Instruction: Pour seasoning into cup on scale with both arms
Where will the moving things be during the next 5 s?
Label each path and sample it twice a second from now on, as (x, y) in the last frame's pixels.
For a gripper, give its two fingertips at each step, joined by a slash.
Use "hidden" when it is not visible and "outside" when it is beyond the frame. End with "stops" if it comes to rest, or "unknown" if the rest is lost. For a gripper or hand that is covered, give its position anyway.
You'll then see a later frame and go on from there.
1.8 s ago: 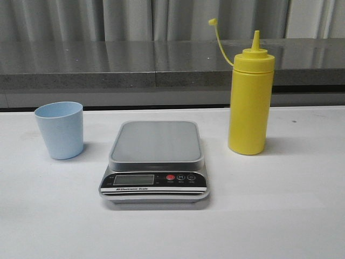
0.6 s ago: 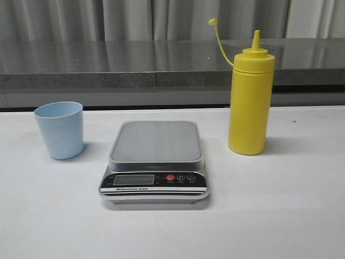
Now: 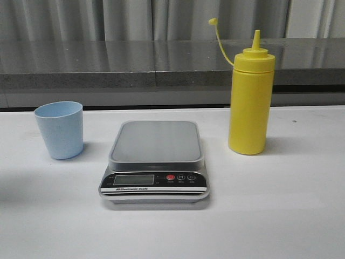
light blue cup: (60, 130) (60, 130) (60, 124) (60, 118) (73, 109) (138, 84) (153, 108) stops
robot's left gripper: outside (4, 83)/(34, 80) (19, 124)/(47, 122) (35, 123)/(39, 122) (49, 86)/(51, 85) (129, 60)/(131, 60) (139, 95)/(142, 96) (131, 94)/(150, 95) (125, 20)/(127, 20) outside outside

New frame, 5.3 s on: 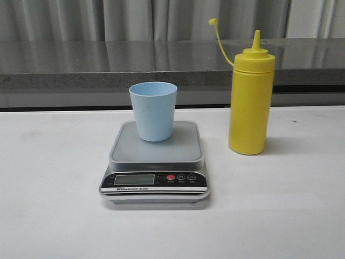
yellow squeeze bottle: (251, 100) (251, 100) (251, 100) (251, 100) (251, 100) (251, 100) (251, 100) (250, 99) (246, 87) (241, 68) (236, 54)
robot's right gripper: outside outside outside (332, 60)/outside (267, 90)/(304, 87) (239, 94)/(273, 94) (225, 92)/(257, 92) (227, 92)/(253, 92) (232, 77)/(257, 69) (218, 76)/(235, 57) (220, 66)/(229, 41)

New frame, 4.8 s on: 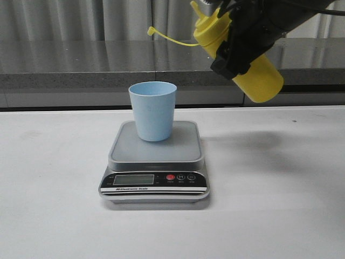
yellow squeeze bottle: (237, 56) (233, 50) (229, 43) (227, 46) (227, 49) (234, 48) (240, 45) (250, 66) (253, 80) (252, 91) (250, 101)
robot's right gripper: (218, 65)/(231, 43) (228, 66)/(232, 39) (214, 60)/(211, 31) (216, 65)/(206, 37) (218, 65)/(205, 39) (212, 66)/(213, 37) (217, 48)/(239, 35) (231, 61)/(256, 58) (228, 85)/(252, 83) (225, 92)/(252, 89) (237, 82)/(270, 80)

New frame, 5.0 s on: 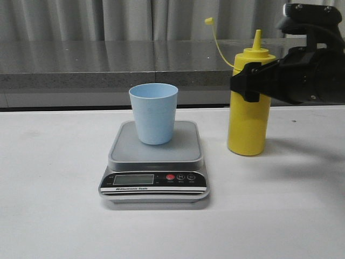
robot's right gripper: (237, 82)/(270, 80) (296, 54)/(332, 56) outside outside outside stops

